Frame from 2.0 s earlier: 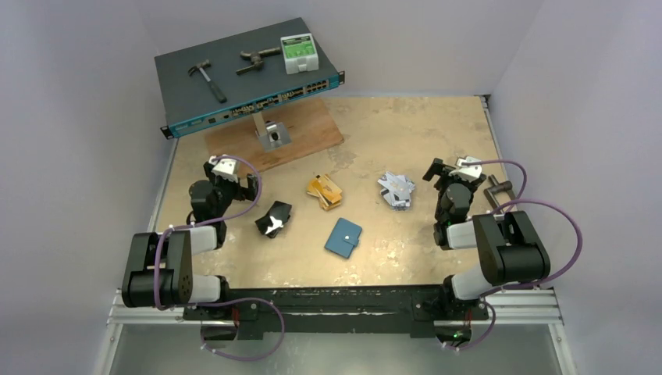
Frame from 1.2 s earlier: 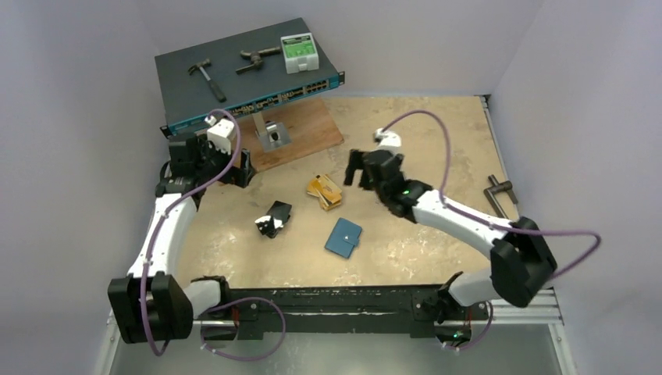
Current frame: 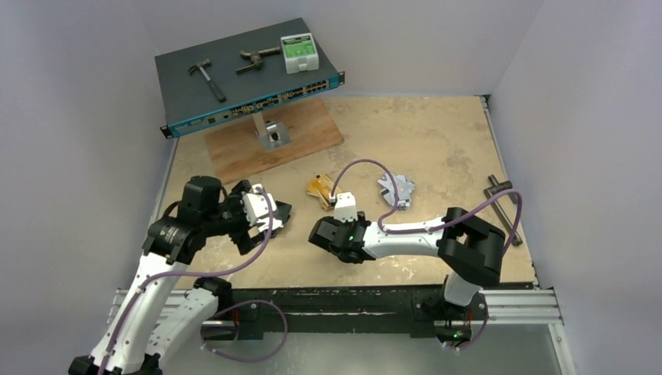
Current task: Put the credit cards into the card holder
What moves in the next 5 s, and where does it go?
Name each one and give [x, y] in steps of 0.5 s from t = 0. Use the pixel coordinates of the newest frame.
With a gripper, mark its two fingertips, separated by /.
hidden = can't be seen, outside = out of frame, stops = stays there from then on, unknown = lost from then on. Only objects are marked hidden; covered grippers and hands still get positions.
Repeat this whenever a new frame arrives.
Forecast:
blue card holder: hidden hidden hidden [333, 245] [330, 248] [340, 256] [346, 257] [351, 258] stops
robot's left gripper: [255, 205]/[268, 237] [274, 204]/[282, 236] [284, 199]/[297, 224] [290, 213]/[300, 241] [292, 212]/[298, 243] [287, 208]/[293, 237] [276, 204]/[285, 232] [251, 199]/[265, 224] [247, 198]/[257, 223] [246, 201]/[250, 226] [255, 200]/[257, 225]
robot's right gripper: [337, 236]/[357, 233] [349, 238]/[359, 238] [350, 240]/[352, 239] [334, 221]/[336, 220] [322, 223]/[324, 222] [367, 249]/[369, 249] [359, 240]/[382, 241] [325, 221]/[350, 217] [287, 216]/[304, 213] [277, 220]/[290, 218] [276, 217]/[286, 216]

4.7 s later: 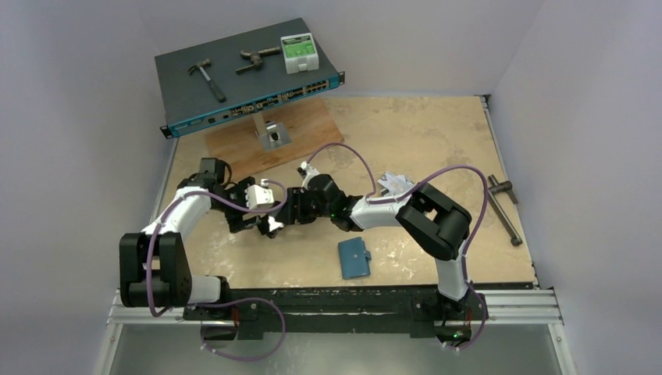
black credit card: [278, 212] hidden hidden [276, 213] [274, 212] [273, 216] [271, 218] [270, 219] [272, 223] [275, 203] [275, 198]
robot's left gripper: [250, 202]/[253, 227] [257, 197]/[258, 223] [261, 196]/[261, 221] [256, 196]/[258, 225] [251, 193]/[254, 223] [259, 205]/[260, 217] [266, 216]/[266, 220] [268, 219]/[268, 220] [273, 225]/[273, 226] [279, 205]/[279, 206] [278, 204]/[278, 205]
robot's right gripper: [276, 218]/[287, 217] [279, 218]/[287, 217] [278, 219]/[283, 218] [280, 218]/[281, 218] [279, 219]/[280, 218] [279, 221]/[279, 219] [283, 218]/[284, 216] [278, 215]/[279, 212] [300, 230]/[313, 195] [289, 220]/[299, 189] [282, 202]/[287, 185]

